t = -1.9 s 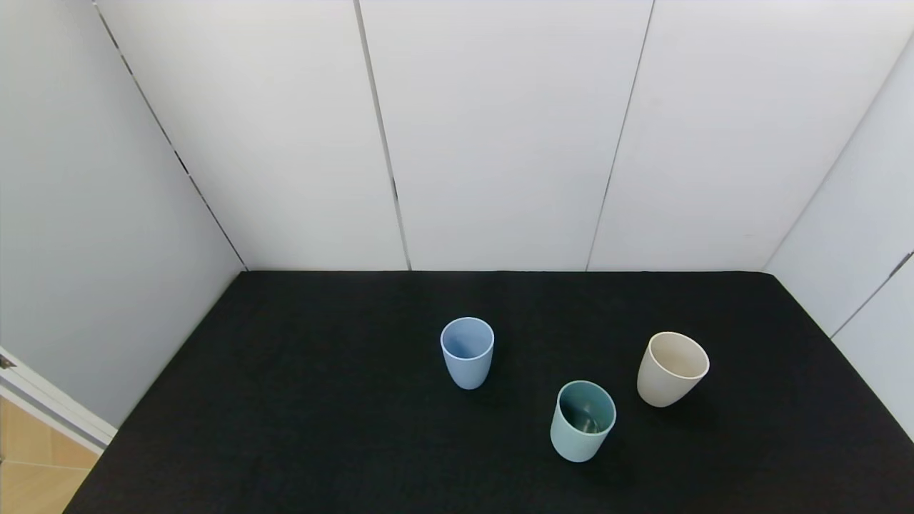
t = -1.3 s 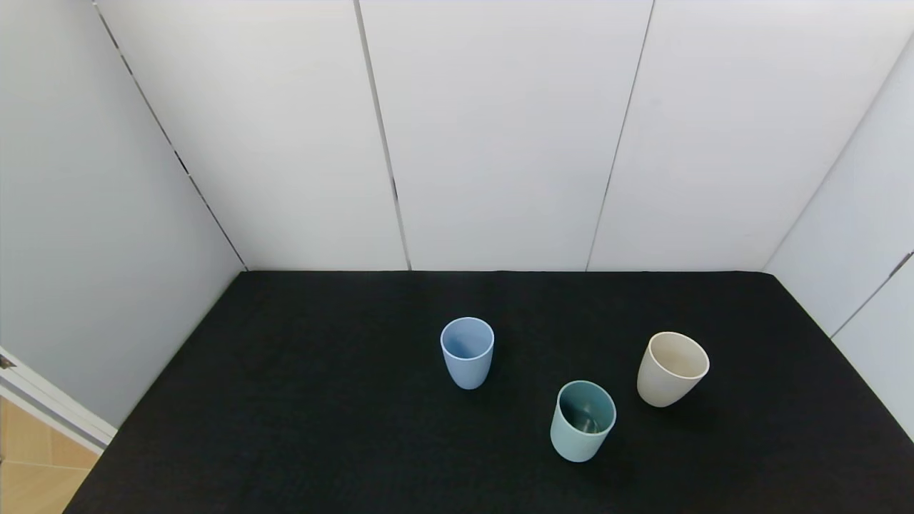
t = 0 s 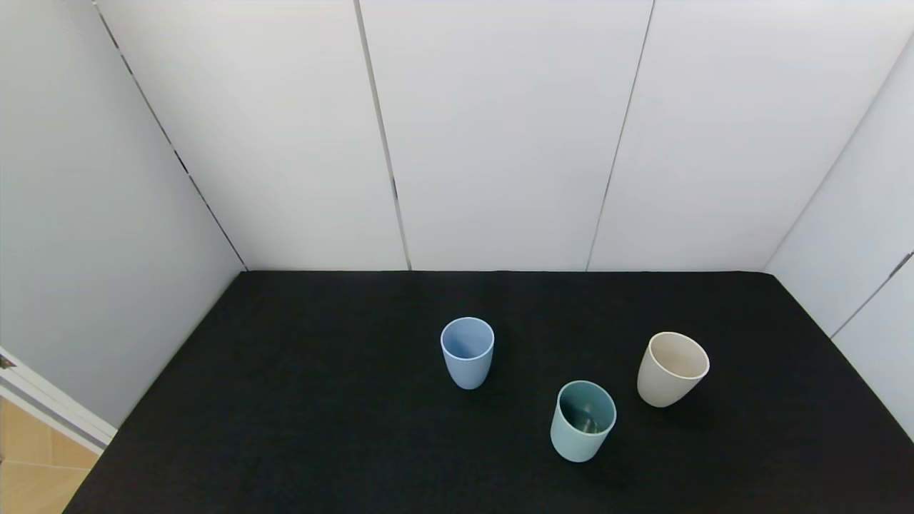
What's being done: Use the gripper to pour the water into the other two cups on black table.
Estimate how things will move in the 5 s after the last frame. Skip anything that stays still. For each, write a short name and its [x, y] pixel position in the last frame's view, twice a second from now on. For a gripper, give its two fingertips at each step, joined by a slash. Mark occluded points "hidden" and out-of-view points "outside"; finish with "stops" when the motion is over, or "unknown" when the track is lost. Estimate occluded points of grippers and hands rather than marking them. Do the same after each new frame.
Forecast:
teal cup: [583, 421] [583, 421] [583, 421] [583, 421] [583, 421] [583, 421] [582, 419] [581, 414] [580, 408] [592, 383] [608, 350]
robot's right gripper: outside [764, 432]/[821, 384] [669, 455]/[719, 409] [631, 495]/[679, 444] [596, 489]/[645, 441] [570, 460]/[619, 421] [550, 436]/[598, 403] [547, 430]/[595, 399] [554, 420]/[588, 398] [555, 413]/[590, 392] [563, 381]/[599, 359]

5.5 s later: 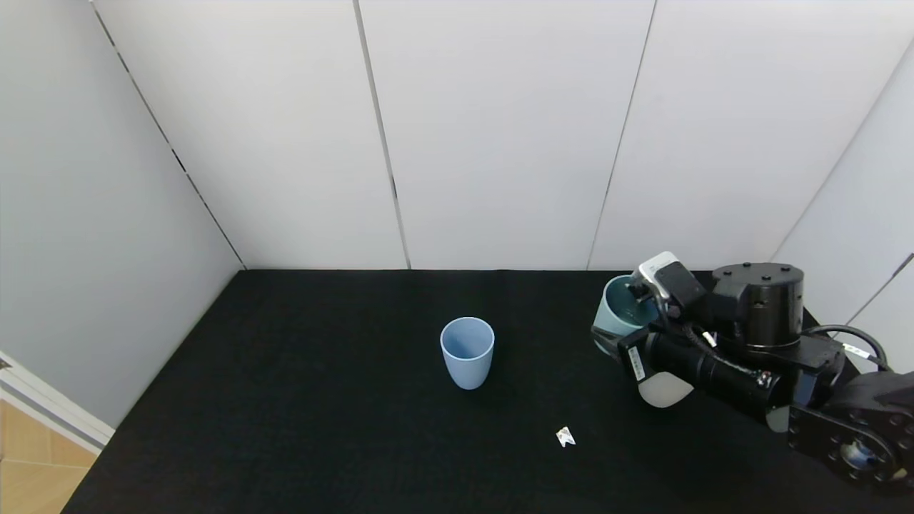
teal cup: [626, 314] [695, 298] [764, 281] [802, 292] [785, 306] [763, 308] [752, 309] [740, 311] [731, 314] stops
robot's right gripper: [602, 328]/[641, 307] [669, 292]/[714, 271] [734, 298]/[782, 275] [776, 315]/[823, 285] [765, 329]/[802, 293] [756, 326]/[785, 286] [747, 327]/[767, 284] [744, 328]/[756, 283] [739, 330]/[744, 284] stops

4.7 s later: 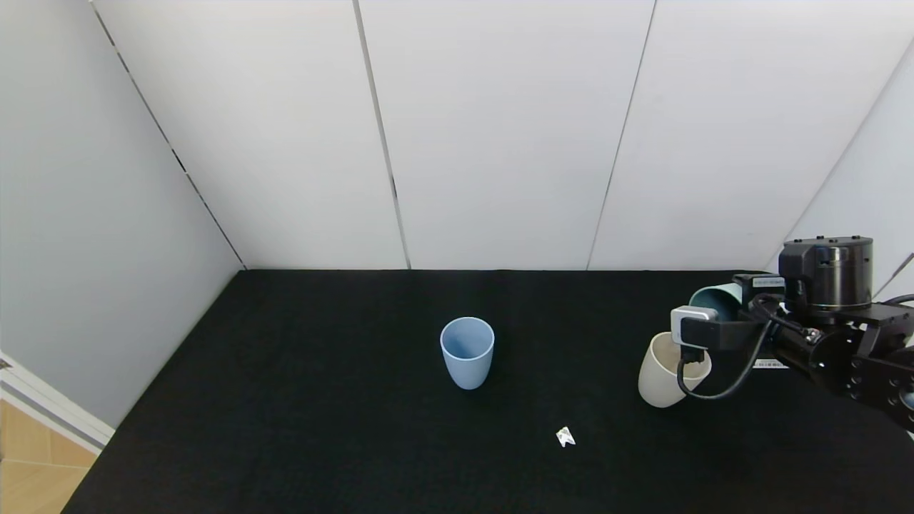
teal cup: [727, 313] [728, 310] [730, 307] [743, 304] [759, 302] [766, 279] [726, 247] [644, 236] [584, 240] [540, 248] [511, 277]
robot's right gripper: [737, 328]/[738, 283] [740, 327]/[740, 281] [739, 325]/[741, 279] [737, 330]/[750, 285] [747, 326]/[778, 285] [753, 305]/[797, 271] [703, 266]/[748, 230] [624, 247]/[663, 208] [576, 257]/[605, 214] [538, 272]/[559, 227] [519, 291]/[533, 247]

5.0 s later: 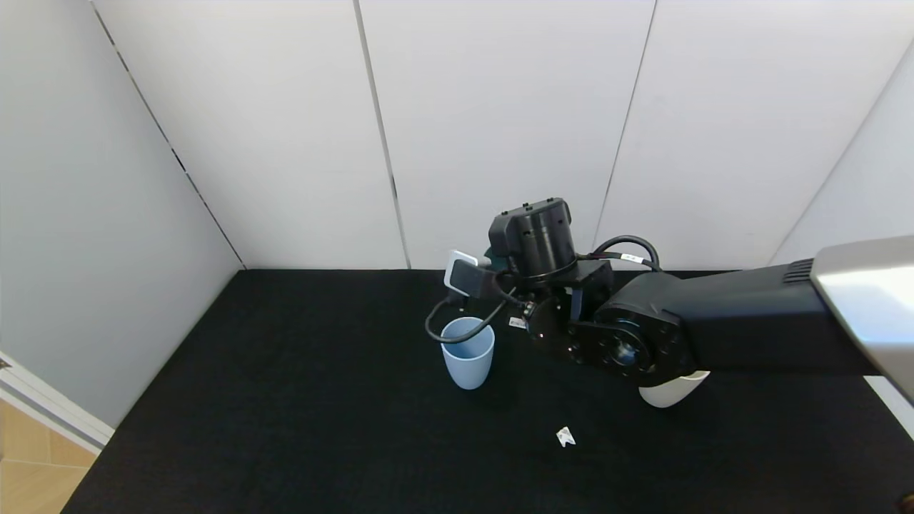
teal cup: [511, 277] [505, 285] [503, 286] [500, 285] [496, 283] [493, 284] [493, 281] [493, 277] [490, 270] [491, 258] [493, 257]
robot's right gripper: [519, 291]/[533, 247] [513, 298]/[520, 255] [510, 304]/[511, 260] [507, 293]/[503, 251] [501, 282]/[492, 242] [500, 284]/[489, 244] [500, 283]/[489, 243] [502, 283]/[489, 243] [499, 275]/[483, 235] stops

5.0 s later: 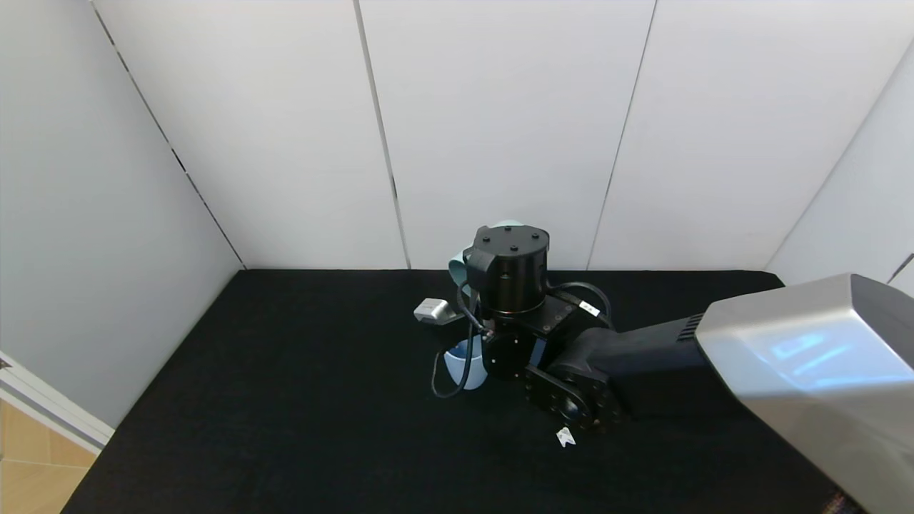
teal cup: [493, 257] [507, 263] [530, 284] [574, 300] [616, 315] [616, 334] [603, 366] [585, 389] [580, 399] [579, 405] [578, 409]
robot's right gripper: [504, 271]/[486, 232] [516, 271]/[507, 228] [537, 298]/[548, 253] [559, 312]/[593, 273] [589, 338]/[638, 315] [582, 345]/[630, 331] [572, 380]/[617, 366] [549, 400]/[592, 386] [546, 410]/[587, 396] [548, 415]/[589, 401] [549, 420]/[590, 405]

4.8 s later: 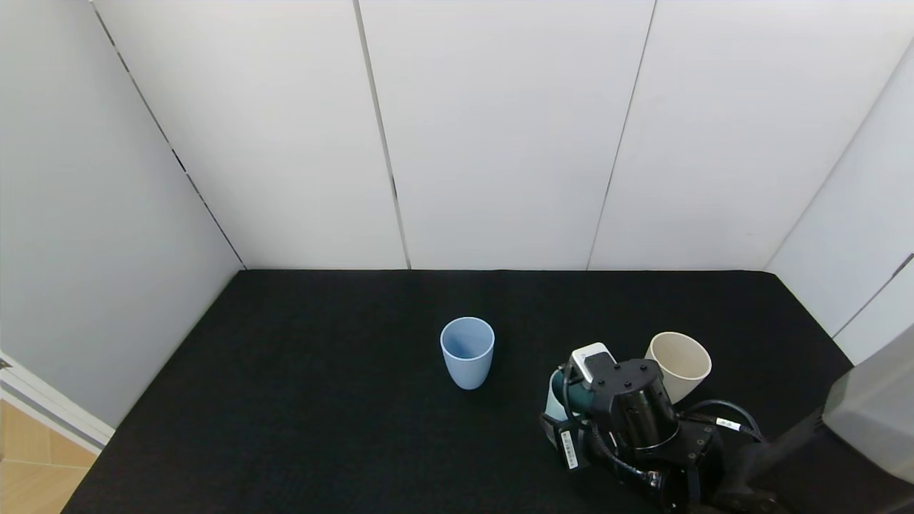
robot's right gripper: [548, 417]/[589, 403] [549, 421]/[589, 406] [548, 424]/[591, 407] [543, 425]/[595, 405] [541, 414]/[599, 394] [566, 354]/[633, 338] [734, 330]/[819, 313] outside outside outside outside

